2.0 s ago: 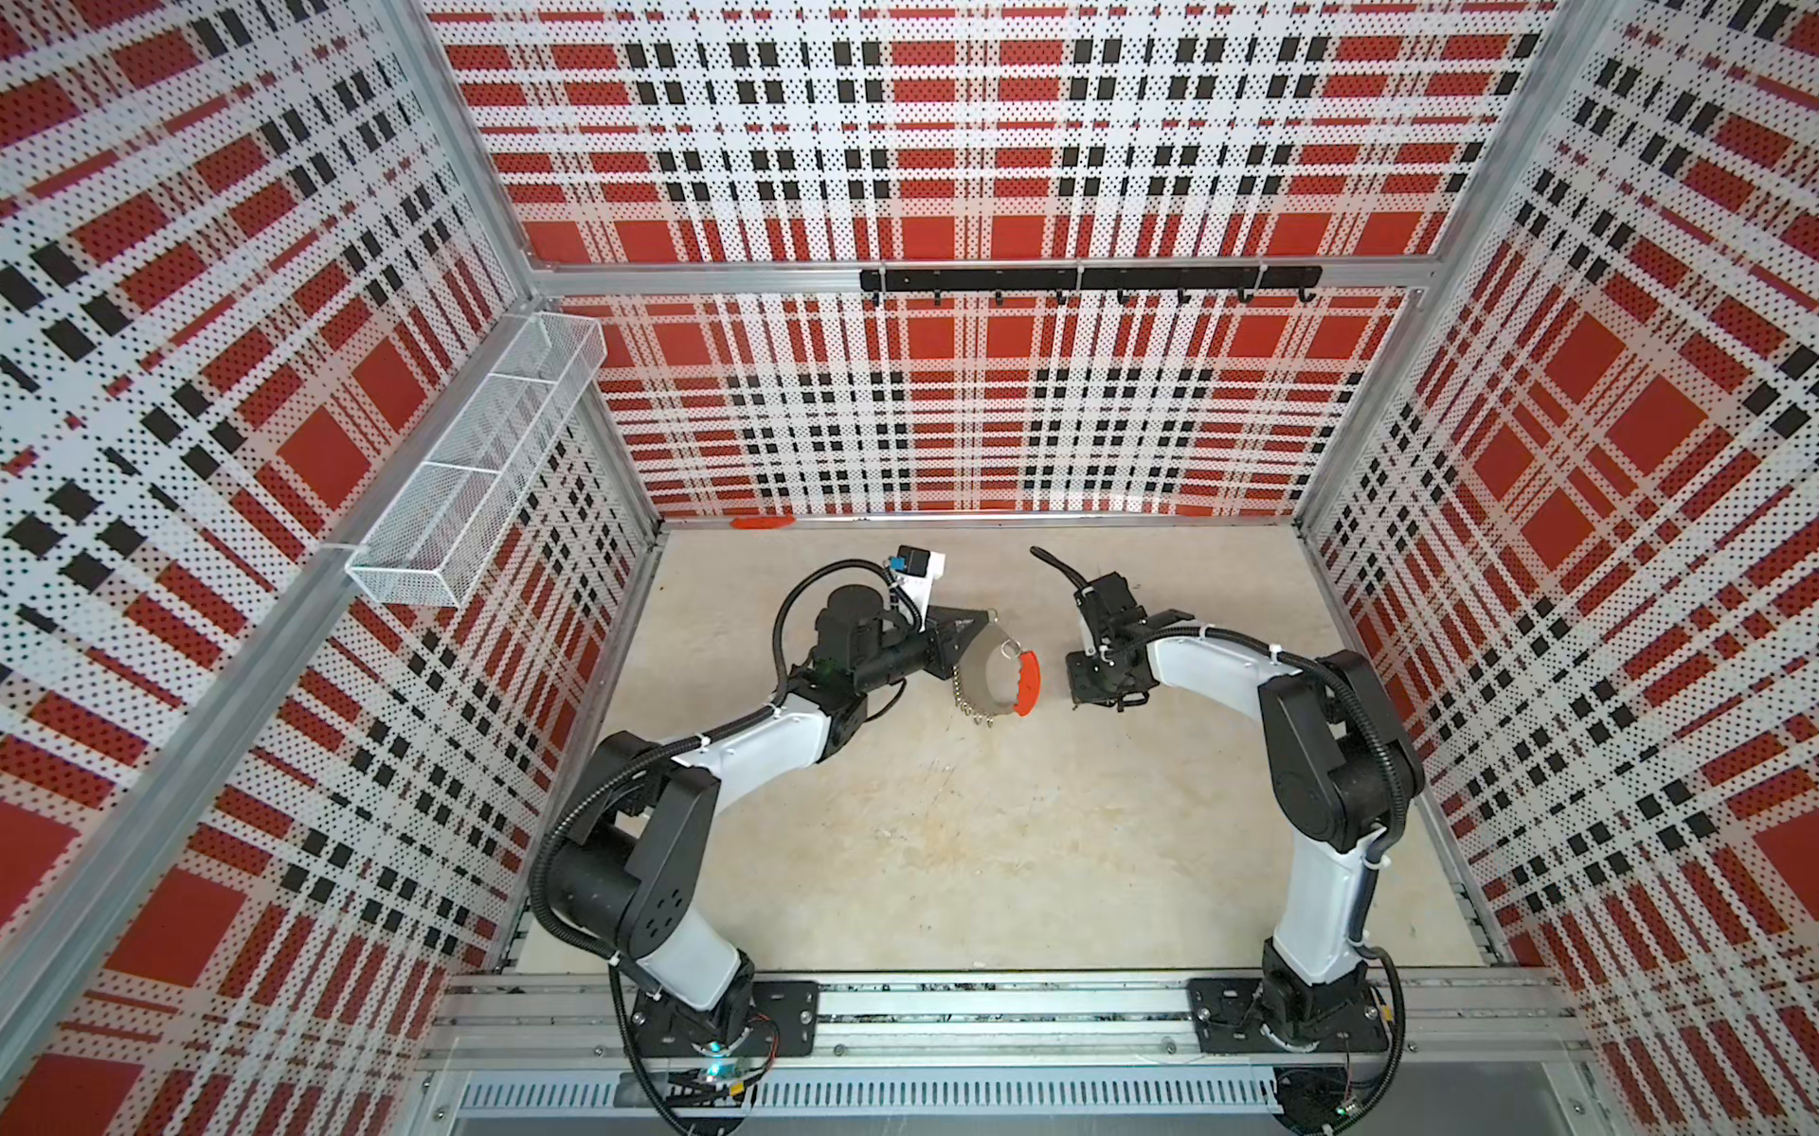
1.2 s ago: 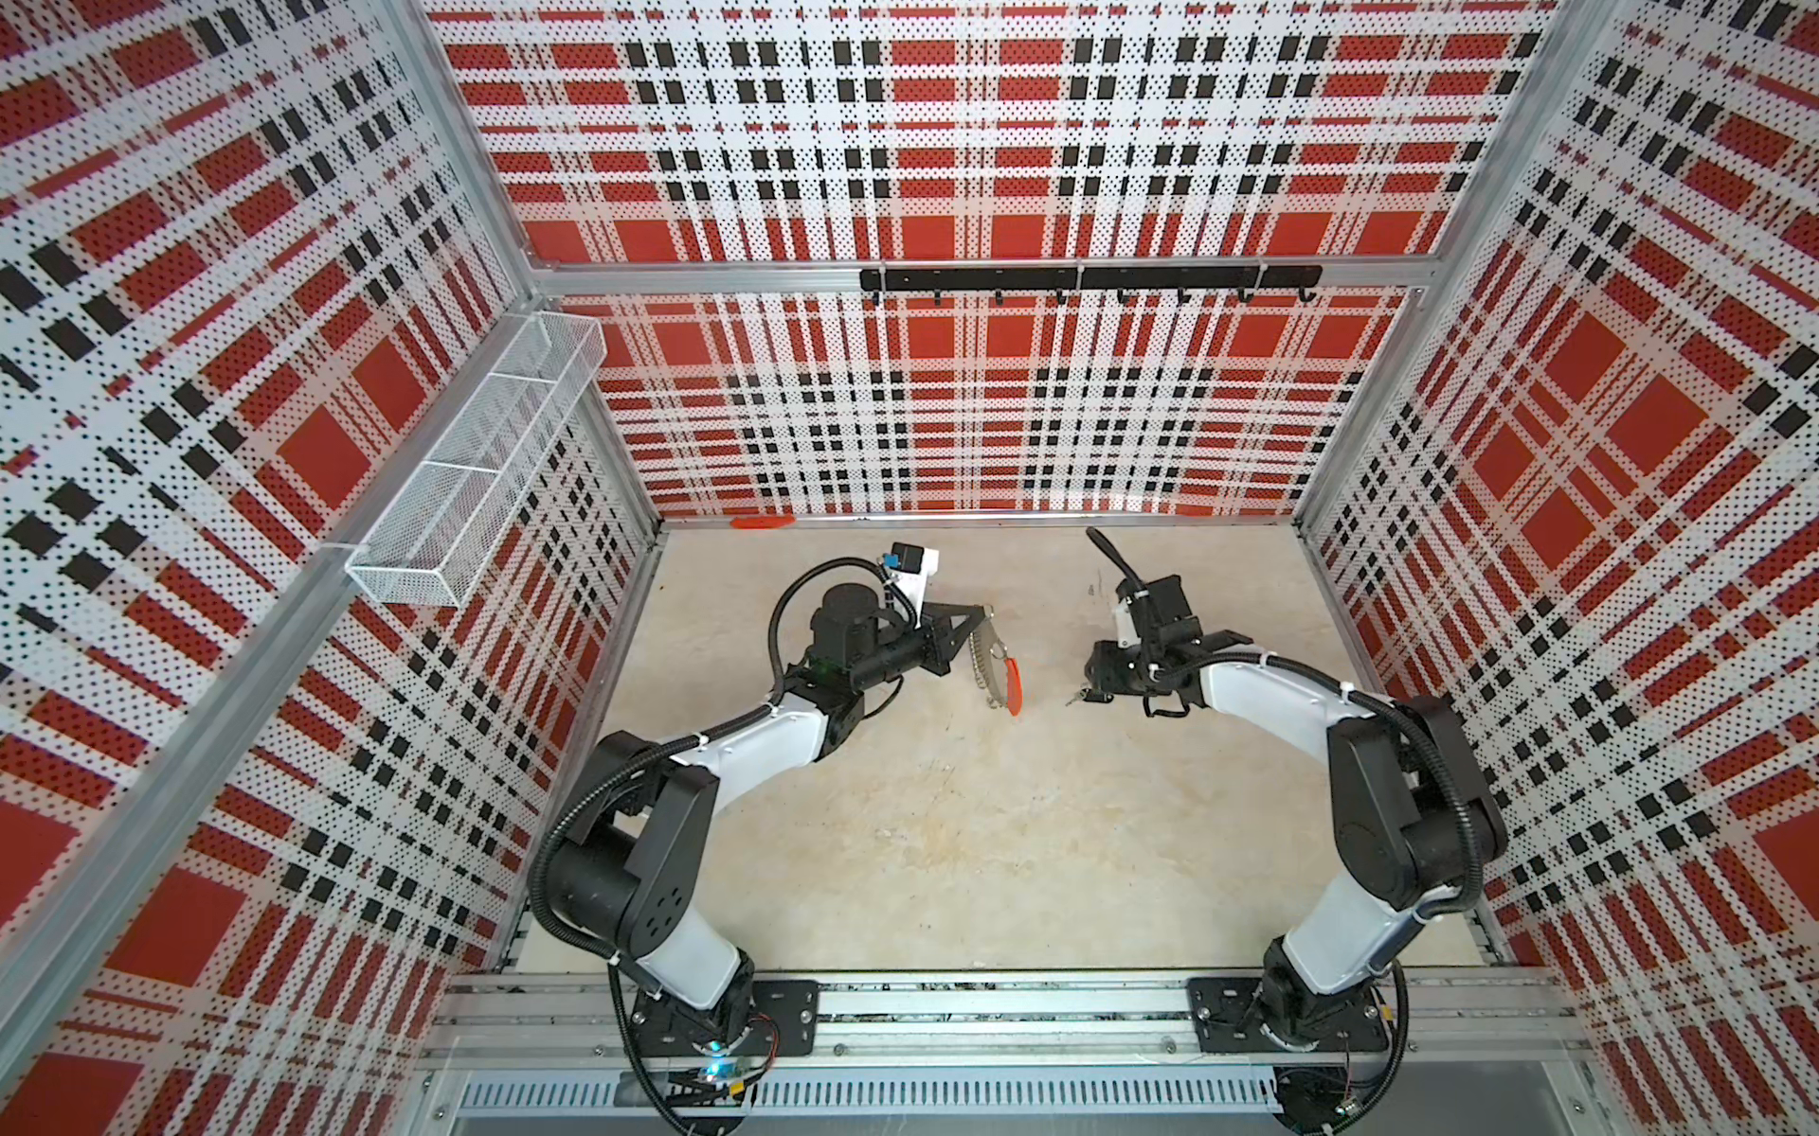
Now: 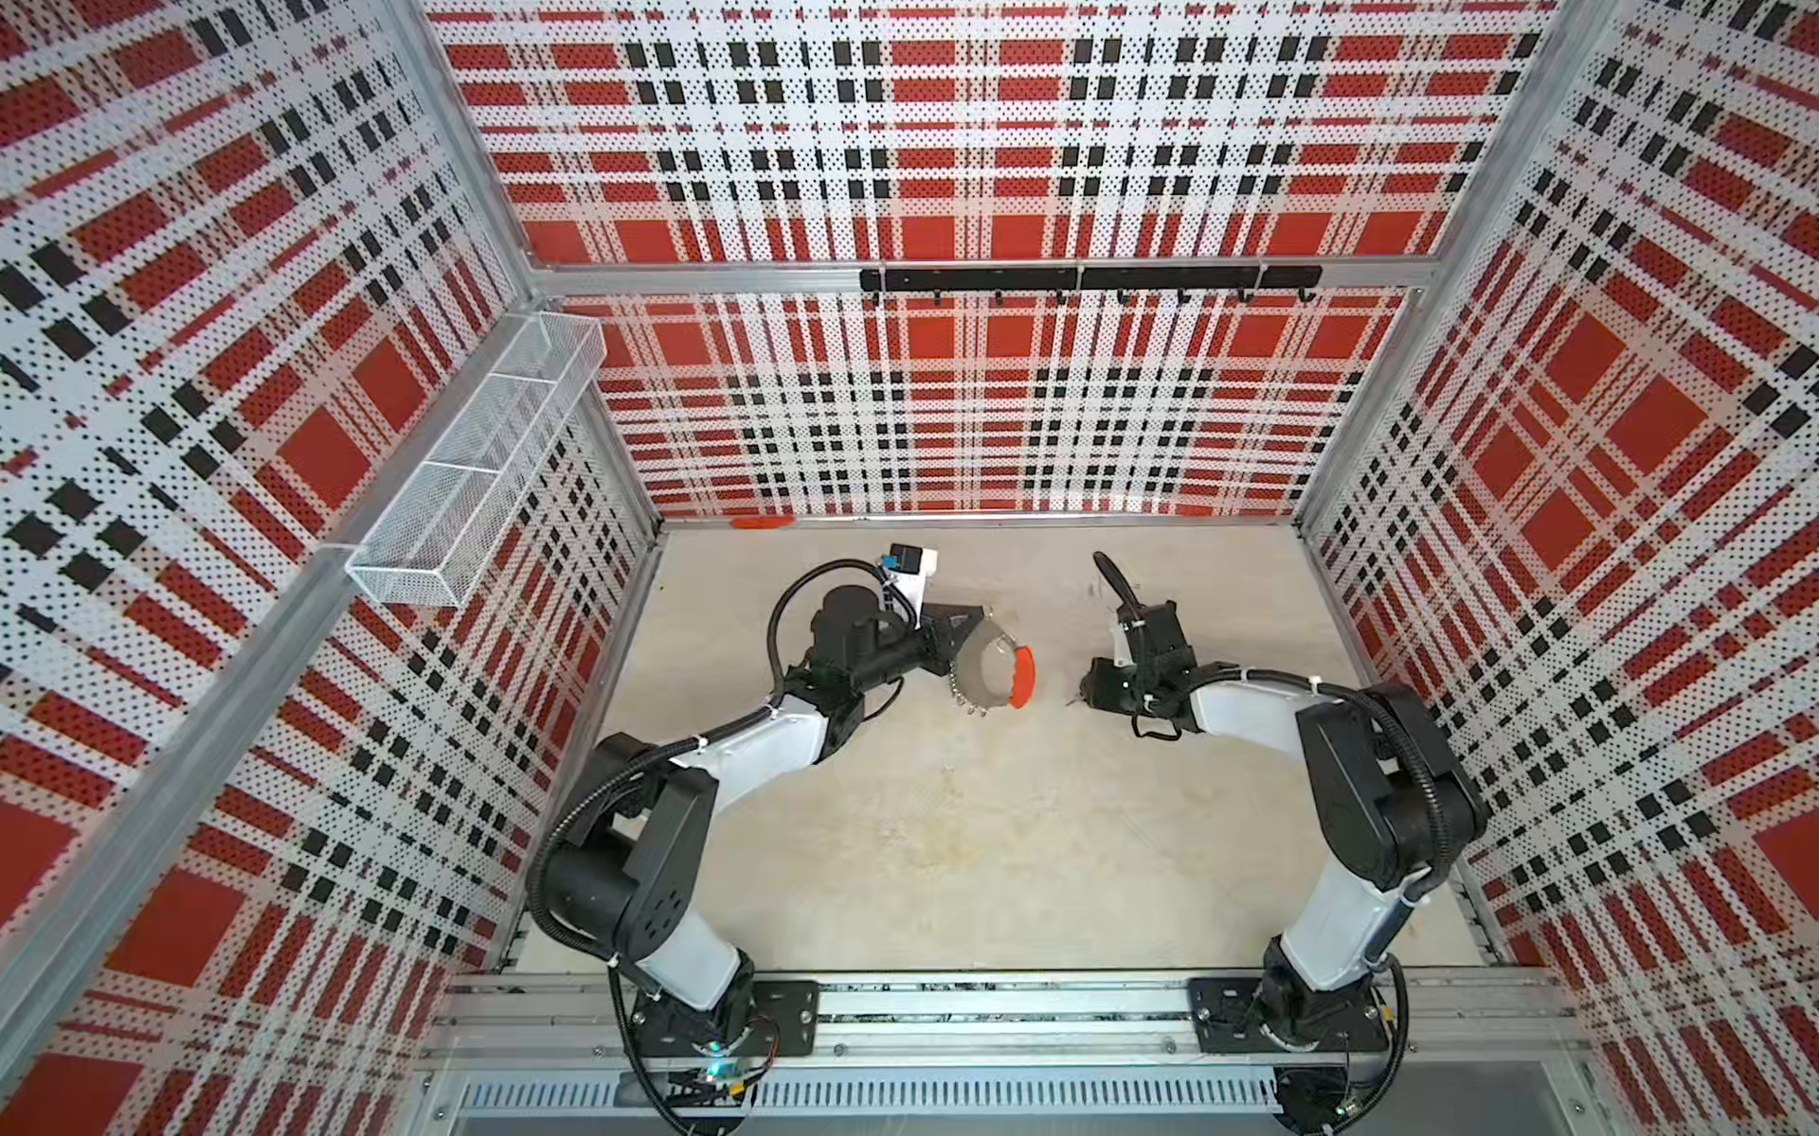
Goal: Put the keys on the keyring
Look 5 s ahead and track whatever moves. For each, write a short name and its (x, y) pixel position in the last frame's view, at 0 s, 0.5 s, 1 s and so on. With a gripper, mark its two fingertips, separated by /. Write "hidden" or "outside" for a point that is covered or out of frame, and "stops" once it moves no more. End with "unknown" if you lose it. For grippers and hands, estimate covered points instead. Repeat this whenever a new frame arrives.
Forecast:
metal keyring with red handle: (992, 667) (995, 665) (991, 667) (986, 625) (1002, 610) (1016, 624) (1021, 626) (1034, 616) (1032, 620) (1025, 619) (1009, 625)
small key with black head: (1083, 696) (1083, 696) (1083, 696) (1061, 624) (1049, 582) (1048, 584) (1042, 578) (1040, 564) (1040, 559) (1039, 562) (1046, 580)
robot's left gripper: (981, 613)/(982, 614) (981, 614)/(982, 614) (981, 613)/(982, 614) (964, 585)/(965, 586) (989, 539)/(989, 539) (1019, 569)/(1020, 570) (1019, 561)/(1020, 562) stops
robot's right gripper: (1082, 685)/(1096, 688) (1078, 688)/(1089, 690) (1083, 685)/(1085, 685) (1074, 591)/(1076, 591) (1053, 585)/(1054, 584) (1053, 571)/(1053, 571) (1045, 564)/(1046, 564) (1042, 554)/(1043, 554) stops

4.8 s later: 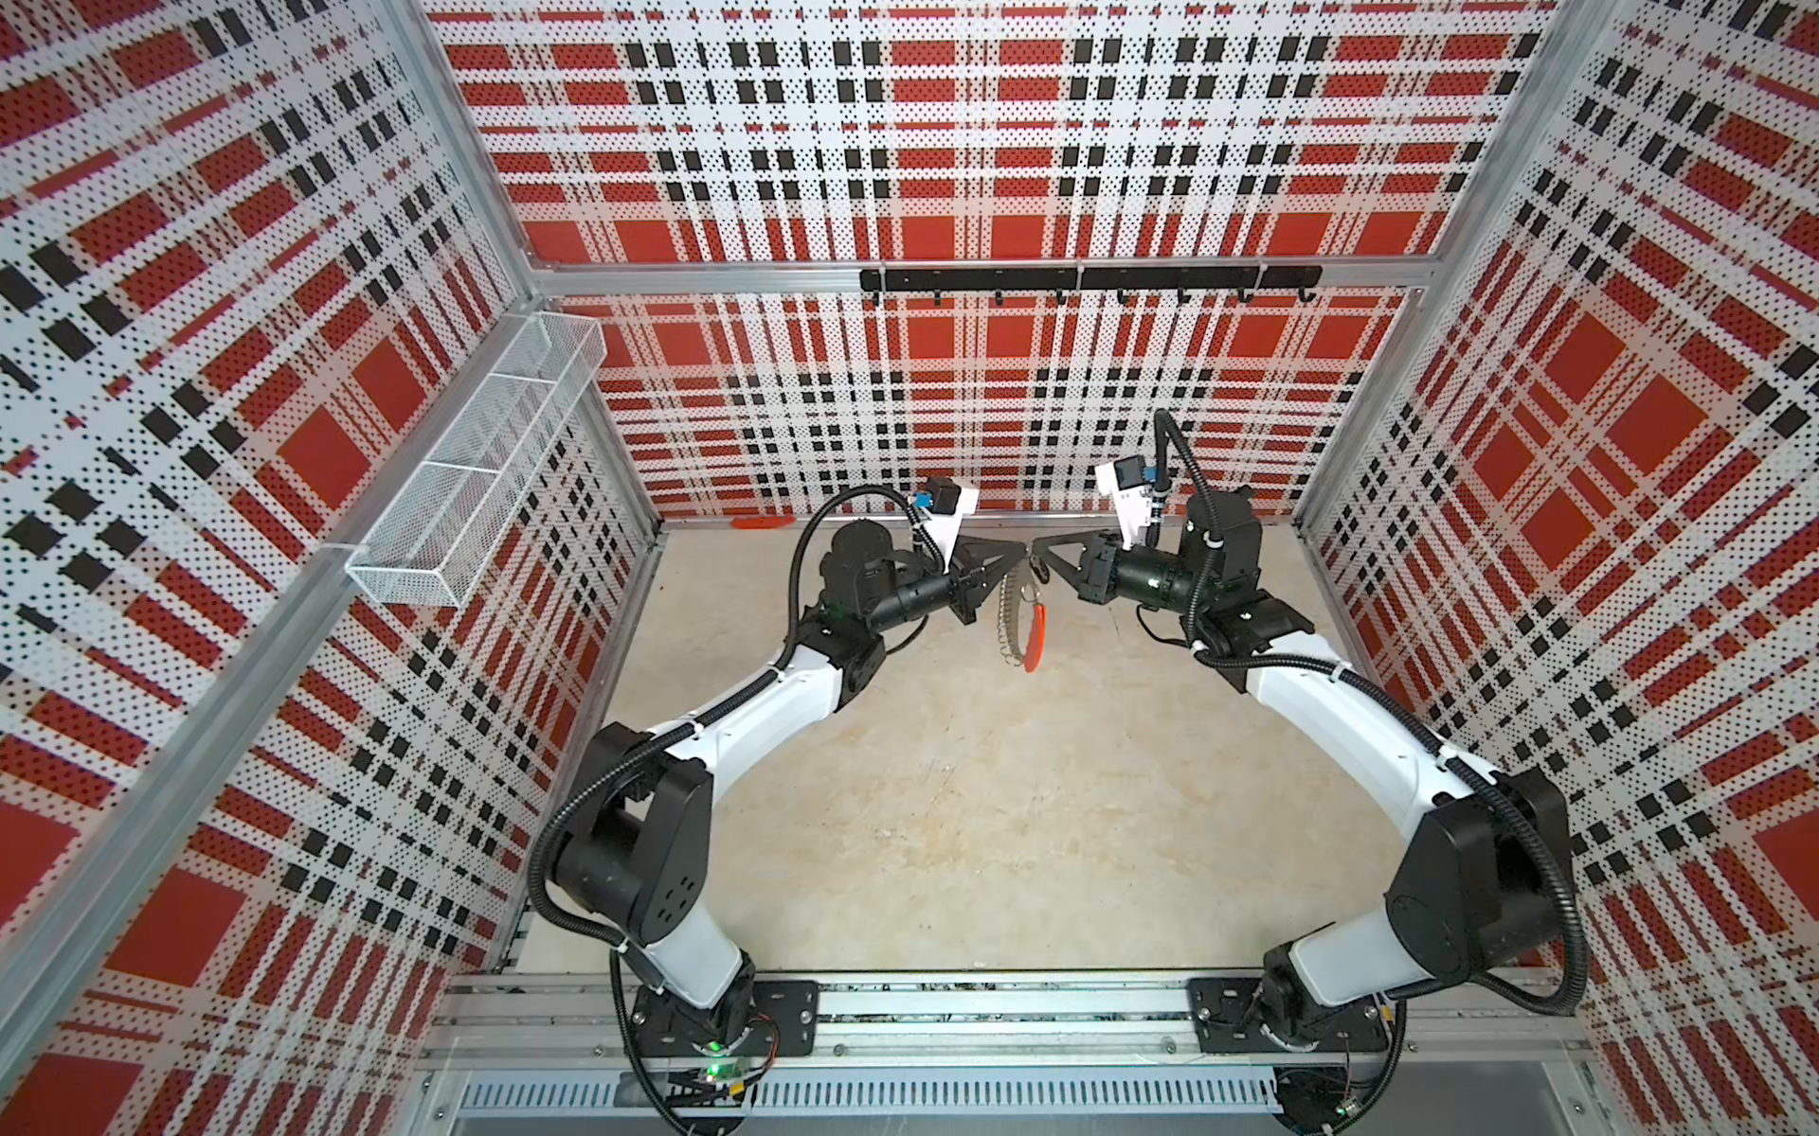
metal keyring with red handle: (1020, 616) (991, 637) (962, 658) (932, 679) stops
small key with black head: (1037, 565) (1059, 601) (1081, 637) (1103, 673) (1103, 678) (1103, 683) (1103, 687) hidden hidden hidden hidden
robot's left gripper: (1024, 550)/(1025, 550) (1025, 540)/(1025, 540) (998, 539)/(999, 539) (901, 578)/(904, 578) (893, 601)/(896, 601) (796, 629)/(808, 622) (756, 653)/(767, 643) (763, 653)/(773, 644) (767, 656)/(777, 647) (769, 656)/(779, 648) (763, 639)/(773, 631)
robot's right gripper: (1038, 544)/(1039, 544) (1047, 549)/(1048, 549) (1063, 565)/(1064, 566) (1097, 650)/(1099, 650) (1113, 704)/(1114, 704) (1052, 638)/(1082, 637) (886, 636)/(904, 628) (883, 630)/(892, 627) (870, 634)/(881, 630) (875, 645)/(887, 641) (886, 643)/(887, 643)

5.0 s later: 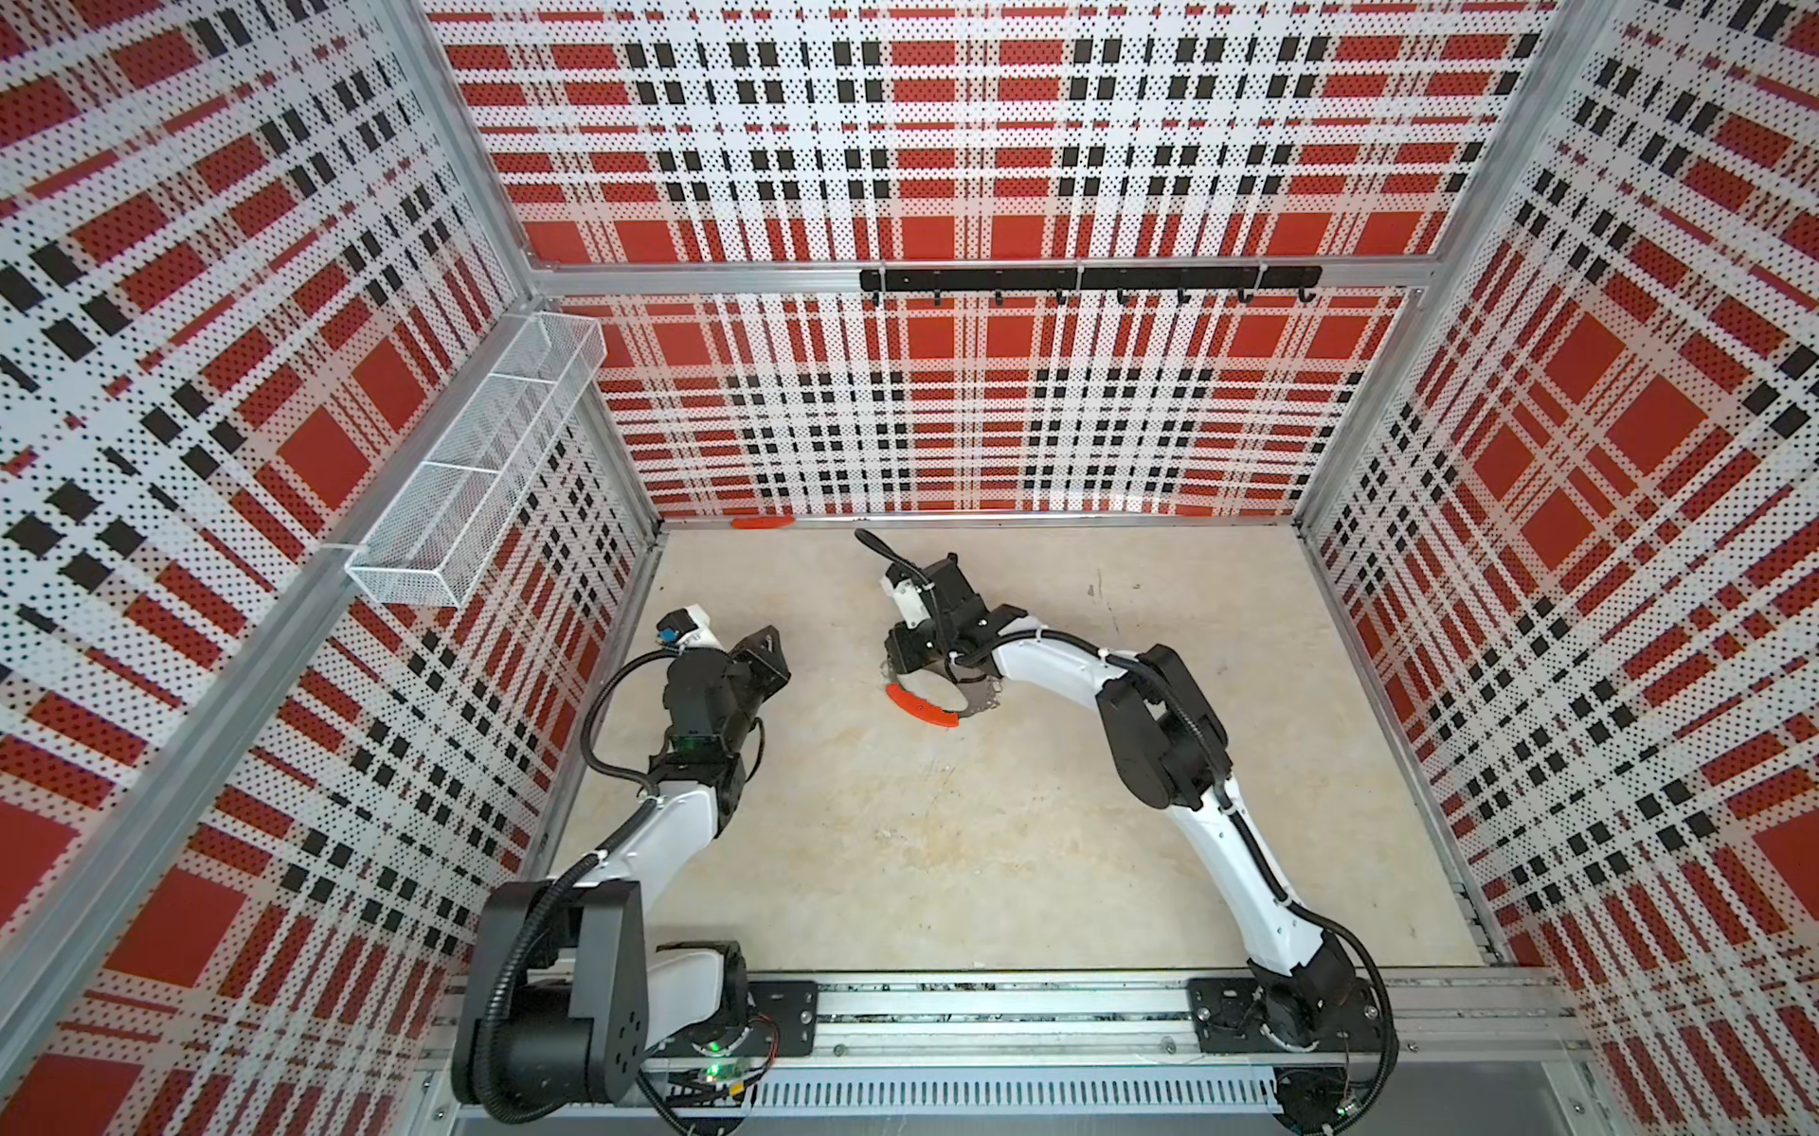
metal keyring with red handle: (941, 687) (941, 630) (941, 574) (956, 566) (981, 591) (977, 580) (972, 577) (968, 578) (964, 579) (955, 591) (979, 569)
robot's left gripper: (763, 639)/(773, 631) (834, 515)/(848, 511) (912, 508)/(922, 510) (959, 521)/(967, 527) (972, 524)/(973, 525) (973, 524)/(973, 525) (955, 528)/(955, 528) (952, 522)/(953, 523) (954, 522)/(955, 522) (915, 507)/(919, 510) (898, 500)/(906, 503)
robot's right gripper: (886, 643)/(887, 643) (961, 498)/(961, 497) (977, 512)/(977, 511) (980, 517)/(980, 516) (980, 519)/(979, 518) (978, 518)/(978, 517) (985, 527)/(986, 513) (984, 521)/(985, 511) (965, 519)/(965, 515) (972, 504)/(972, 504) (992, 488)/(992, 487)

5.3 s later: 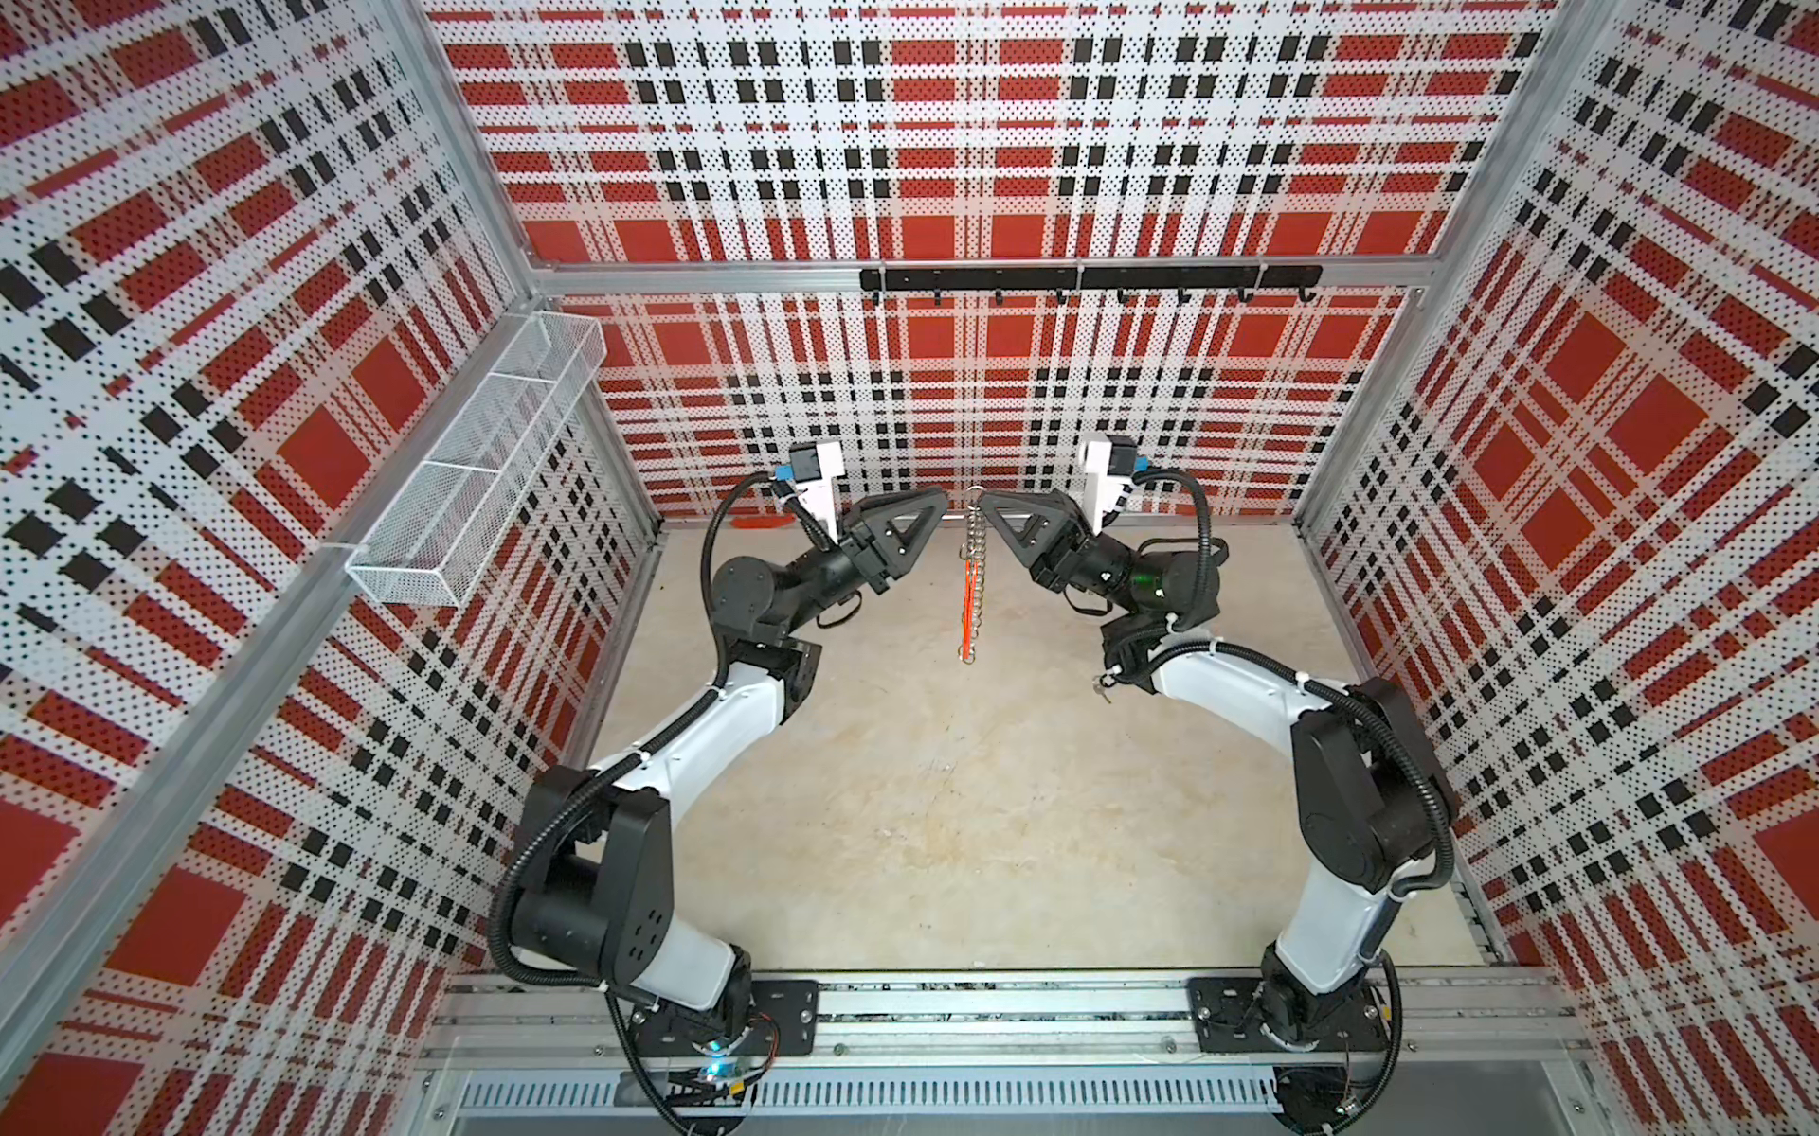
metal keyring with red handle: (972, 582) (949, 588) (978, 622) (995, 633) (976, 631) (958, 626) (969, 609) (956, 587) (932, 577) (951, 580) (944, 586)
robot's left gripper: (938, 491)/(943, 499) (952, 524)/(962, 532) (953, 554)/(962, 566) (965, 554)/(971, 566) (970, 564)/(973, 573) (974, 572)/(974, 572) (961, 554)/(961, 555) (934, 505)/(934, 506) stops
robot's right gripper: (981, 500)/(981, 499) (976, 516)/(977, 515) (989, 563)/(990, 561) (983, 570)/(983, 569) (981, 569)/(981, 567) (980, 568)/(981, 567) (1015, 540)/(1032, 521) (1002, 514)/(1010, 504) (969, 503)/(971, 489) (949, 503)/(951, 489) (940, 496)/(940, 495)

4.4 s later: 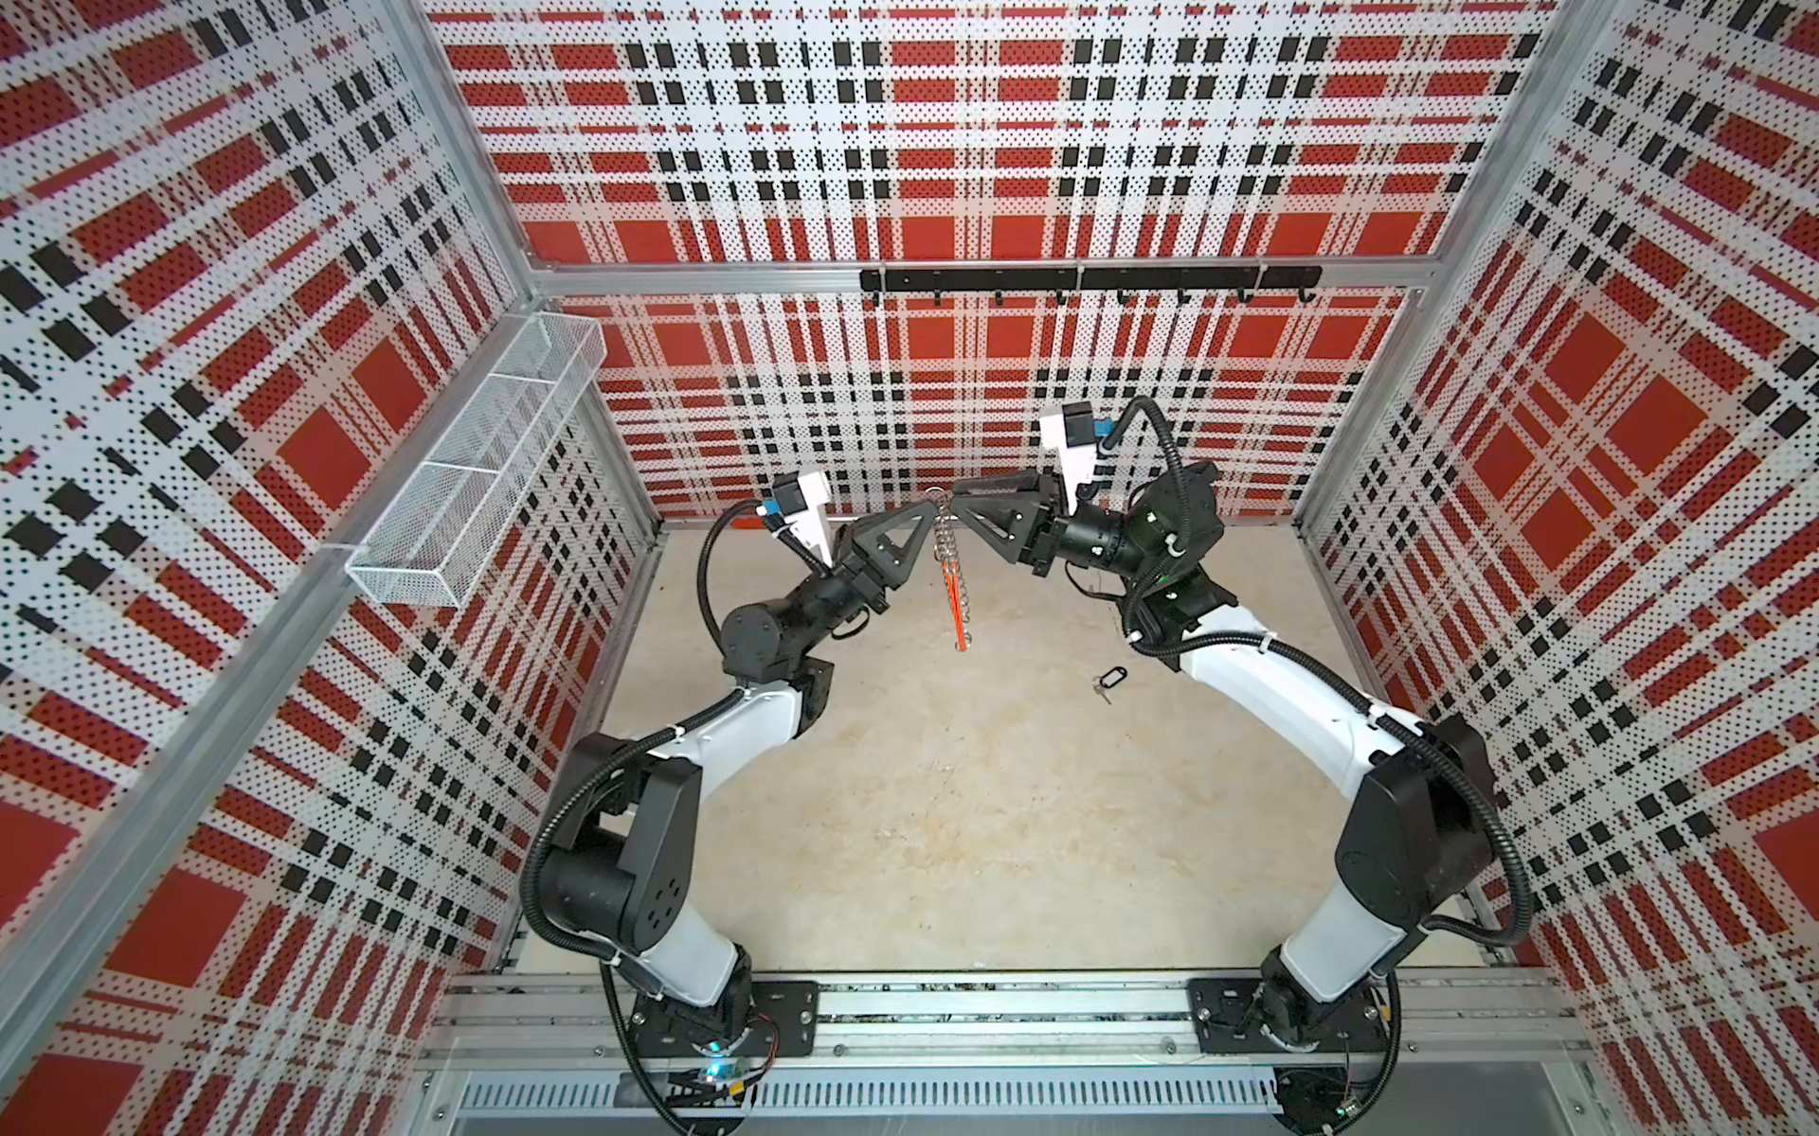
metal keyring with red handle: (952, 579) (945, 585) (938, 591) (967, 608) (974, 621) (981, 614) (964, 621) (948, 615) (945, 599) (940, 604) (948, 618)
robot's left gripper: (933, 506)/(933, 506) (935, 506)/(935, 507) (942, 514)/(949, 525) (959, 541)/(964, 551) (964, 547)/(968, 558) (967, 549)/(969, 556) (967, 549)/(967, 550) (957, 548)/(957, 549) (923, 537)/(924, 538) (920, 552)/(921, 552) (930, 566)/(931, 566)
robot's right gripper: (951, 503)/(954, 489) (940, 497)/(941, 494) (953, 509)/(953, 508) (980, 541)/(981, 539) (982, 546)/(982, 545) (974, 542)/(975, 540) (970, 540)/(970, 539) (962, 554)/(973, 526) (1098, 565)/(1131, 560) (1110, 669)/(1135, 668) (1095, 668)/(1119, 676)

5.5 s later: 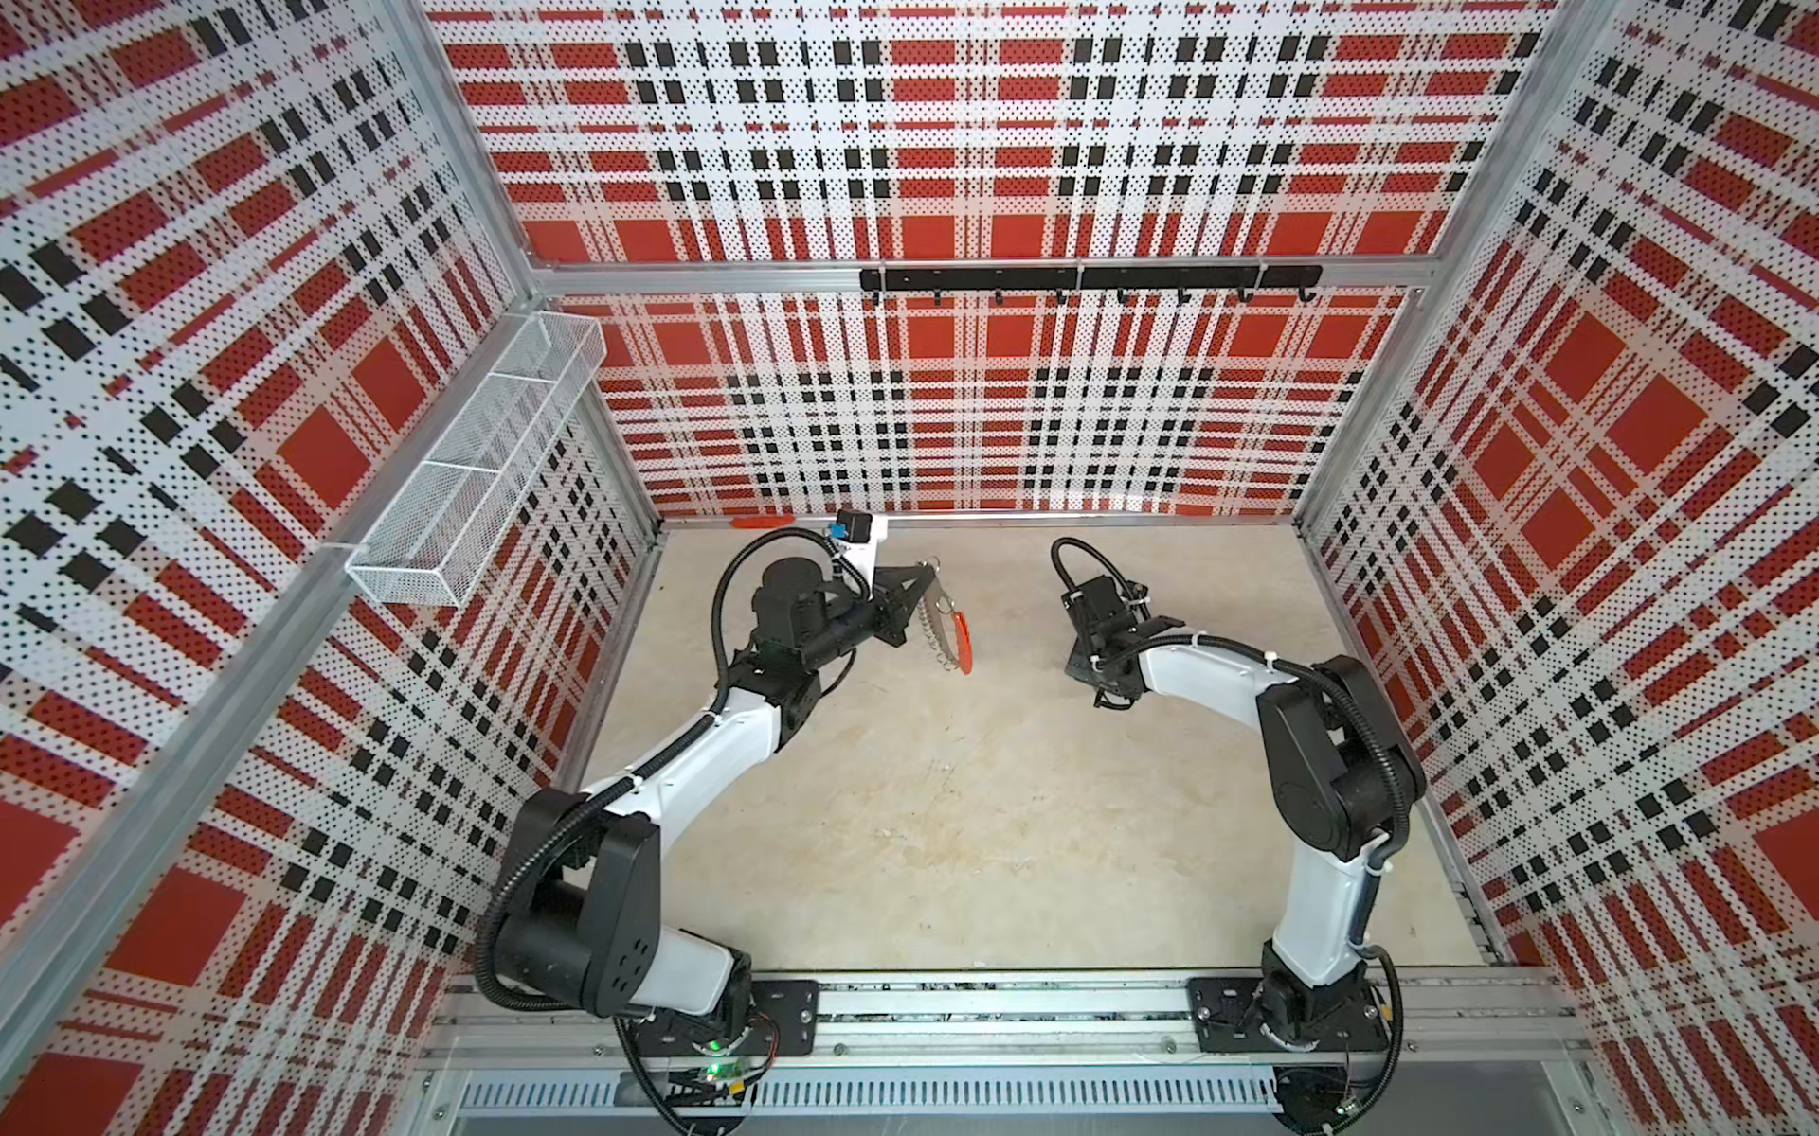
robot's right gripper: (1094, 664)/(1109, 670) (1093, 669)/(1108, 675) (1095, 675)/(1108, 679) (1094, 676)/(1107, 680) (1096, 679)/(1113, 682) (1086, 682)/(1104, 682) (1090, 683)/(1105, 683) (1098, 683)/(1101, 683) (1092, 665)/(1093, 665) (1047, 597)/(1048, 597) (1029, 574)/(1030, 573)

